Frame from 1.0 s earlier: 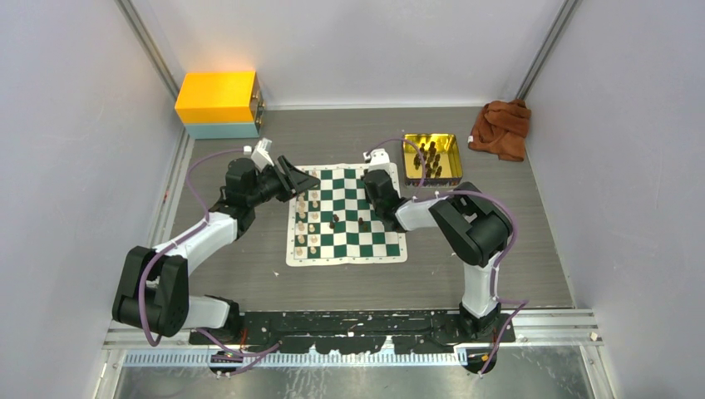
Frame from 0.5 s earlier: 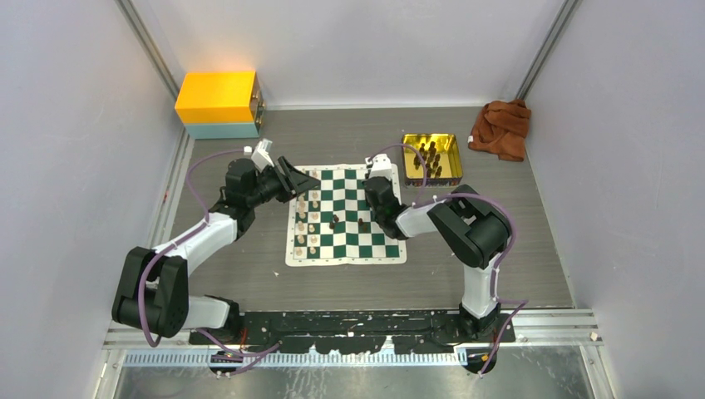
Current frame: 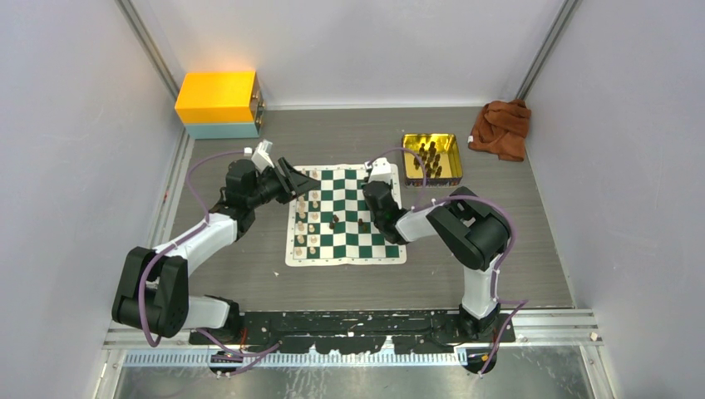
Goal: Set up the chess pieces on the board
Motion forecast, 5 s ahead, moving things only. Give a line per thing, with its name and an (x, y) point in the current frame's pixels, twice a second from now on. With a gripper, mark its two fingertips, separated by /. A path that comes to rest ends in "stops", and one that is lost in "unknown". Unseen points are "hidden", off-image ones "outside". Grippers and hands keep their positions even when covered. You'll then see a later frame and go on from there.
right gripper: (363, 184)/(373, 182) (365, 185)/(375, 183) (367, 185)/(377, 185) (368, 186)/(378, 186) (370, 187)/(380, 187) (372, 187)/(382, 188) (376, 183)/(386, 184) (379, 179)/(390, 180) (383, 176)/(394, 176) (387, 172)/(398, 172) (389, 173)/(400, 173)

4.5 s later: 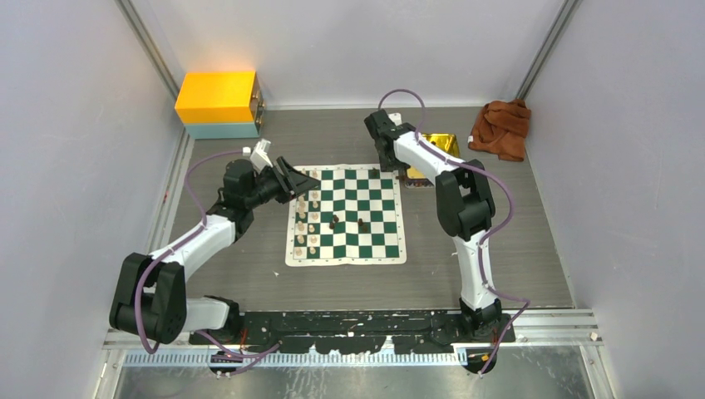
right gripper: (387, 172)/(398, 172) (389, 173)/(400, 173) (391, 175)/(402, 174) (393, 176)/(404, 175) (395, 178)/(406, 177) (397, 179)/(408, 178) (400, 181)/(411, 179) (400, 181)/(410, 180) (396, 180)/(406, 180) (392, 179)/(402, 180) (388, 178)/(397, 180)

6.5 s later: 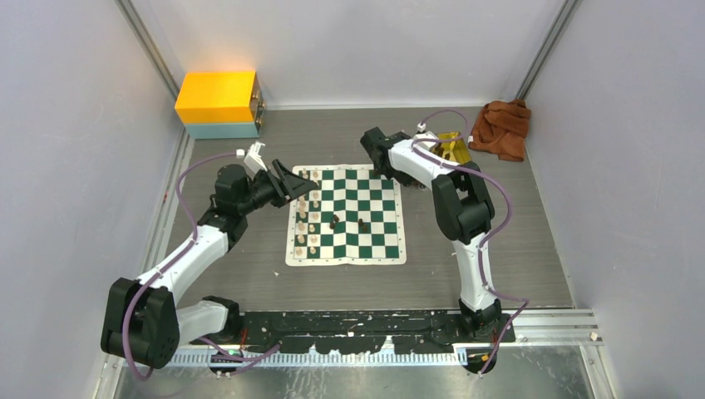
right gripper: (398, 181)/(405, 185) (397, 182)/(405, 186) (397, 183)/(405, 187) (397, 184)/(404, 187) (378, 184)/(384, 190) (360, 184)/(364, 192) (350, 200)/(357, 209) (352, 202)/(357, 212) (357, 195)/(358, 207) (354, 184)/(357, 196) (351, 164)/(357, 173)

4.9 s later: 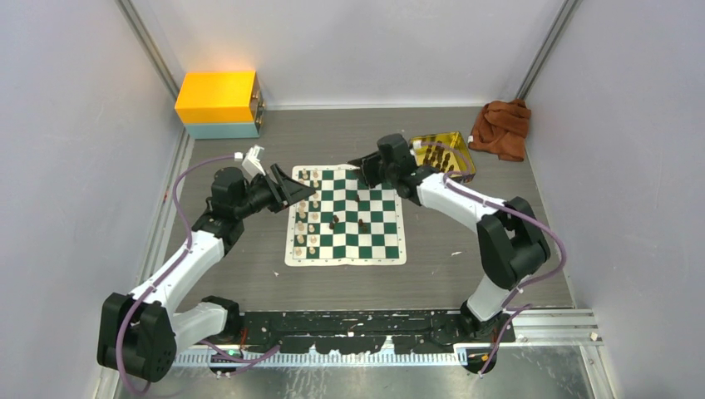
dark chess pawn: (357, 197) (357, 197) (357, 197) (357, 197) (357, 197) (357, 197) (357, 197) (359, 197) (377, 183) stops
right gripper: (348, 162)/(354, 172) (367, 177)/(380, 181) (353, 192)/(365, 192) (351, 194)/(364, 194) (350, 196)/(363, 195) (351, 196)/(362, 195) (354, 197)/(361, 196) (356, 196)/(363, 196) (373, 182)/(381, 181) stops

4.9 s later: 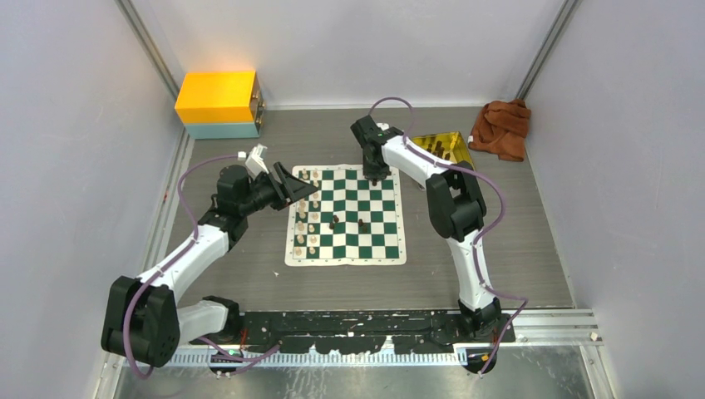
dark chess pawn: (360, 223) (360, 223) (360, 223) (360, 223) (360, 223) (360, 223) (360, 223) (365, 208) (377, 194) stops
right gripper: (371, 181)/(379, 180) (370, 181)/(379, 181) (369, 181)/(380, 181) (359, 205)/(370, 204) (355, 220)/(366, 219) (356, 221)/(365, 220) (357, 222)/(365, 220) (362, 207)/(370, 206) (374, 193)/(382, 192) stops

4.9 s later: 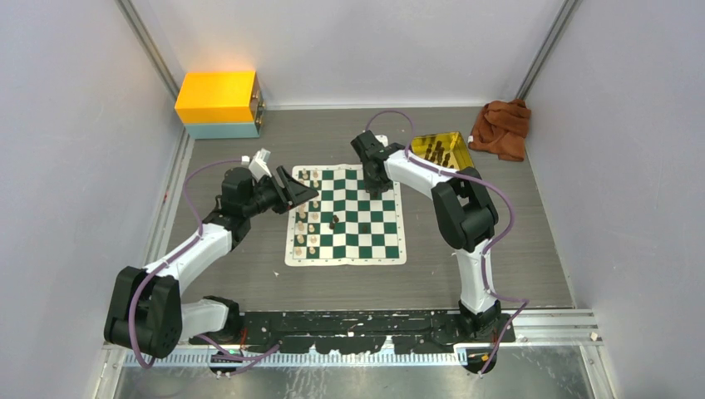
dark chess pawn: (363, 228) (363, 228) (363, 228) (363, 228) (363, 228) (363, 228) (363, 223) (373, 208) stops
right gripper: (371, 195)/(379, 194) (370, 195)/(380, 194) (367, 198)/(378, 197) (361, 220)/(372, 219) (359, 228)/(369, 227) (360, 229)/(368, 228) (360, 223)/(368, 222) (369, 207)/(377, 206) (372, 205)/(380, 204) stops

